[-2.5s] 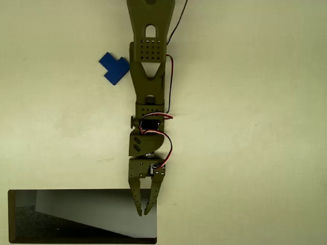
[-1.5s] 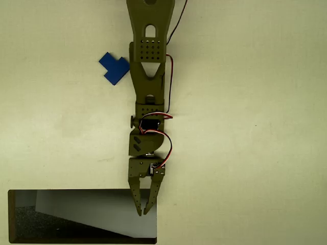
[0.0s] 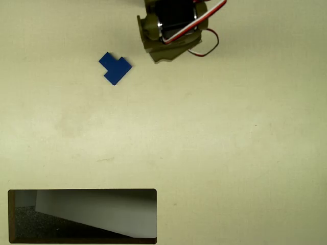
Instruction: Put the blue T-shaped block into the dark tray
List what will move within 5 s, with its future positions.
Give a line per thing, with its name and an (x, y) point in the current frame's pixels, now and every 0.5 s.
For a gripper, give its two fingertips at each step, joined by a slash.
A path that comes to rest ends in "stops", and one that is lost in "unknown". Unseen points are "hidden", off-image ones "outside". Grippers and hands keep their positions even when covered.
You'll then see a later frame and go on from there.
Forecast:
blue T-shaped block: (115, 68) (115, 68) (115, 69) (115, 69) (115, 72) (111, 83) (103, 103) (95, 126) (85, 136) (76, 146) (66, 157)
olive green robot gripper: (167, 45)/(171, 44) (152, 27)/(157, 26) (120, 36)/(124, 34) (106, 51)/(110, 50) (110, 47)/(114, 45) (107, 65)/(111, 64) (102, 87)/(106, 86) (97, 110)/(101, 109) (76, 107)/(81, 106) (56, 104)/(60, 102) (35, 101)/(39, 99)

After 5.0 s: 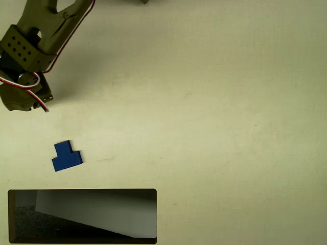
blue T-shaped block: (66, 157) (87, 172) (109, 188) hidden hidden hidden hidden hidden hidden hidden hidden
olive green robot gripper: (35, 101)/(39, 99) (59, 141)/(63, 139) (82, 181)/(87, 180) (92, 215)/(96, 215) (116, 222)/(121, 221) (143, 218)/(148, 217) stops

